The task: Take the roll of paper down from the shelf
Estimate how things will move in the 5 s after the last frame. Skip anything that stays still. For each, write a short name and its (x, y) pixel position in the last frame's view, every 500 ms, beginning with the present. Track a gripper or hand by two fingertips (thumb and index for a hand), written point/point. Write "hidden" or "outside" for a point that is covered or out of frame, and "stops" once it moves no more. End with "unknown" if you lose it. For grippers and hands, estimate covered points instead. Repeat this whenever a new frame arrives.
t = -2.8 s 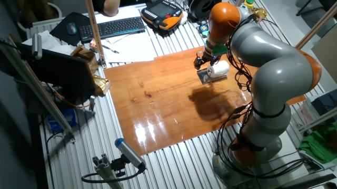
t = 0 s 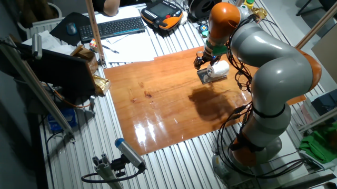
black robot gripper: (198, 69)/(212, 65) (199, 69)/(210, 66) (202, 70)/(207, 68) (204, 70)/(206, 69) (204, 70)/(206, 69) (204, 69)/(206, 69) (204, 69)/(206, 68) (203, 69)/(206, 68) (201, 66)/(210, 68) (202, 64)/(214, 69) (208, 65)/(218, 71)

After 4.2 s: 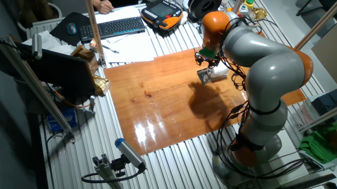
black robot gripper: (200, 65)/(211, 68) (204, 64)/(215, 69) (210, 66)/(220, 72) (211, 65)/(219, 72) (210, 64)/(217, 72) (210, 64)/(217, 72) (212, 61)/(218, 70) (214, 62)/(220, 70) (216, 63)/(220, 69) (216, 64)/(219, 69) (214, 65)/(217, 69)

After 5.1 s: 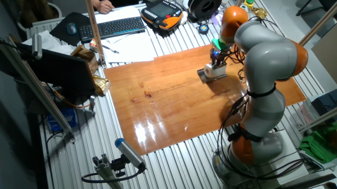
white paper roll: (215, 70) (210, 72) (206, 75) (202, 77) (202, 77) (202, 77) (202, 76) (202, 77) stops
black robot gripper: (214, 65)/(216, 69) (209, 65)/(211, 68) (202, 67)/(204, 71) (199, 69)/(201, 73) (199, 70)/(201, 73) (200, 68)/(204, 72) (200, 66)/(209, 74) (200, 66)/(209, 75) (201, 67)/(209, 75) (201, 68)/(207, 74) (201, 71)/(204, 74)

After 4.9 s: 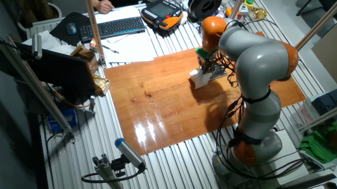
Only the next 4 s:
white paper roll: (200, 77) (196, 79) (193, 81) (191, 83) (193, 85) stops
black robot gripper: (202, 70)/(205, 74) (198, 72)/(201, 76) (195, 73)/(198, 76) (193, 75)/(196, 78) (192, 75)/(197, 80) (192, 70)/(203, 78) (197, 65)/(212, 73) (202, 65)/(215, 69) (206, 66)/(214, 67)
human hand: (113, 7)/(111, 9) (113, 7)/(111, 9) (113, 7)/(111, 9) (113, 7)/(111, 9) (113, 7)/(111, 9) (113, 7)/(111, 9) (113, 7)/(111, 9) (116, 8)/(114, 11) (131, 14)/(133, 19)

